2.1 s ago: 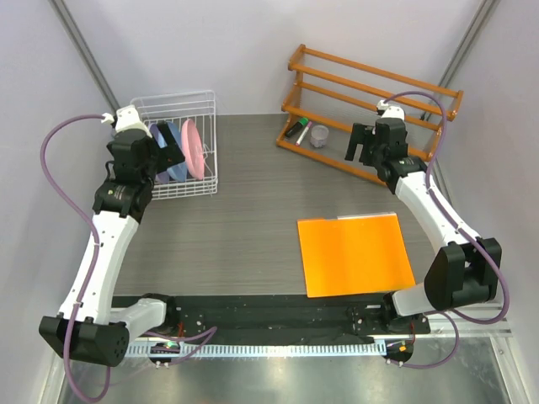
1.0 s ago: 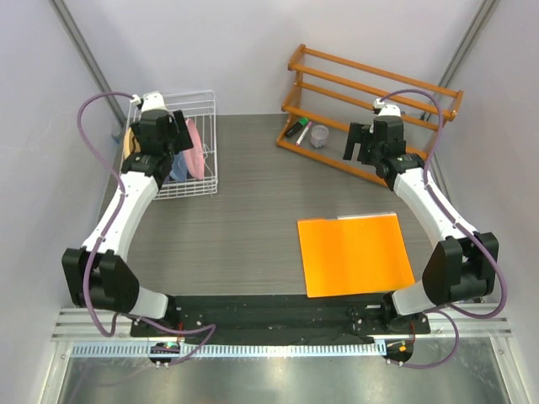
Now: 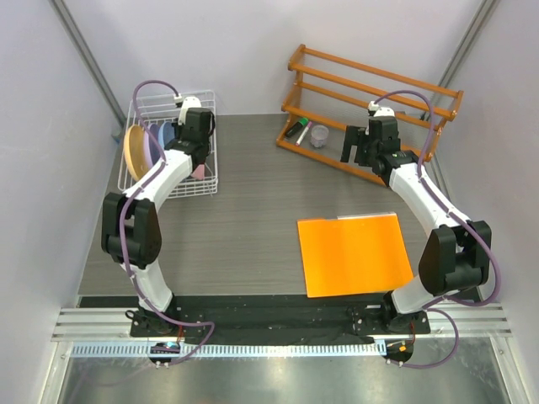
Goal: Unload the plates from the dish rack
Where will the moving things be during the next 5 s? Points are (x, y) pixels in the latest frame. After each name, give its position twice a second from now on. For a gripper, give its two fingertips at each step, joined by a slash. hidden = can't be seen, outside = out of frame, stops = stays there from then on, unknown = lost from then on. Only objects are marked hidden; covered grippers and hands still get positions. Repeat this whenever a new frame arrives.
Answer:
pink plate: (193, 149) (193, 139) (214, 130) (257, 151) (273, 171) (273, 178) (284, 186) (282, 191) stops
robot's left gripper: (180, 142)/(180, 142) (178, 133)/(179, 133) (185, 122)/(185, 122) (238, 151)/(238, 151) (248, 162)/(248, 162) (223, 161)/(252, 159) (182, 156)/(212, 152) (167, 161)/(196, 155) (163, 160)/(188, 155) (174, 154)/(174, 154) (165, 150)/(165, 150)
robot's right gripper: (345, 154)/(374, 157) (342, 156)/(371, 159) (333, 157)/(359, 159) (290, 160)/(309, 163) (289, 171)/(300, 174) (300, 185)/(300, 185) (310, 190)/(311, 190) (304, 192)/(312, 195) (312, 173)/(324, 175) (315, 176)/(327, 178) (315, 180)/(328, 181)

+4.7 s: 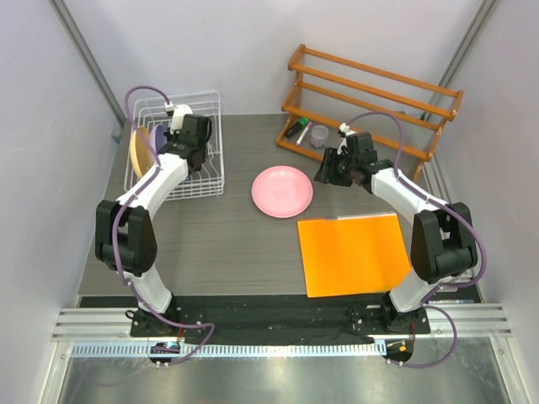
blue plate: hidden (177, 144) (178, 141) (220, 151) (259, 167) (266, 171) (270, 173) (278, 178) (282, 184) (281, 187) (280, 189)
robot's left gripper: (171, 153)/(171, 153) (166, 149)/(166, 149) (166, 145)/(166, 145) (184, 140)/(184, 140) (229, 164)/(229, 164) (239, 170)/(239, 170) (219, 168)/(248, 167) (175, 157)/(206, 152) (150, 161)/(180, 153) (142, 165)/(170, 156) (152, 166)/(157, 164)
robot's right gripper: (315, 179)/(328, 180) (315, 180)/(328, 182) (316, 179)/(329, 181) (302, 179)/(316, 180) (287, 170)/(300, 171) (287, 176)/(299, 178) (297, 180)/(297, 181) (309, 182)/(310, 182) (303, 191)/(312, 193) (308, 177)/(325, 179) (311, 178)/(329, 179)

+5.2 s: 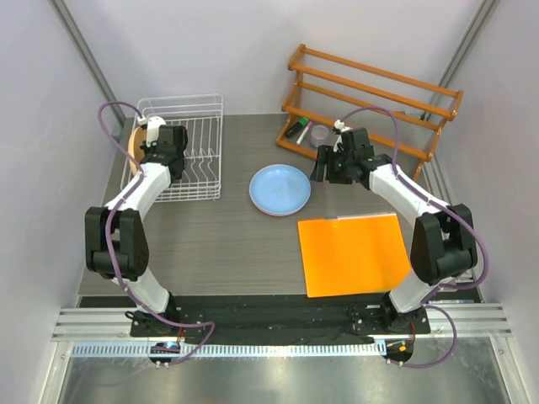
purple plate: hidden hidden (160, 152) (157, 137) (224, 138) (258, 160) (267, 172) (281, 177) (280, 187) stops
robot's left gripper: (150, 166)/(151, 166) (145, 164)/(145, 164) (148, 163)/(148, 163) (137, 149)/(137, 149) (203, 153)/(204, 153) (234, 173)/(235, 173) (214, 180)/(240, 174) (158, 159)/(189, 150) (132, 167)/(161, 155) (119, 165)/(146, 154) (124, 162)/(129, 160)
robot's right gripper: (311, 178)/(329, 179) (311, 179)/(329, 180) (311, 180)/(329, 181) (311, 181)/(329, 182) (289, 168)/(304, 169) (281, 170)/(295, 171) (292, 177)/(293, 177) (306, 184)/(307, 184) (298, 188)/(313, 190) (309, 176)/(327, 177) (309, 182)/(327, 183)

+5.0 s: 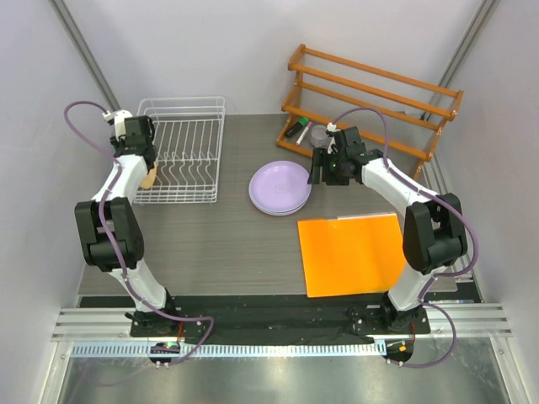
yellow plate: (142, 158) (143, 155) (143, 144) (137, 126) (182, 131) (222, 143) (251, 159) (252, 168) (271, 169) (281, 179) (280, 184)
robot's left gripper: (124, 162)/(129, 160) (130, 163)/(131, 163) (126, 155)/(127, 155) (121, 148)/(123, 148) (165, 149)/(166, 148) (213, 161)/(214, 160) (231, 173)/(232, 172) (231, 184)/(232, 184) (208, 184)/(235, 177) (182, 191)/(211, 182) (180, 189)/(209, 181)
robot's right gripper: (309, 182)/(327, 183) (309, 182)/(327, 183) (309, 184)/(327, 185) (309, 180)/(327, 181) (299, 170)/(316, 170) (276, 172)/(291, 172) (272, 178)/(286, 179) (276, 178)/(276, 178) (302, 177)/(303, 177) (308, 184)/(311, 185) (309, 180)/(325, 182)

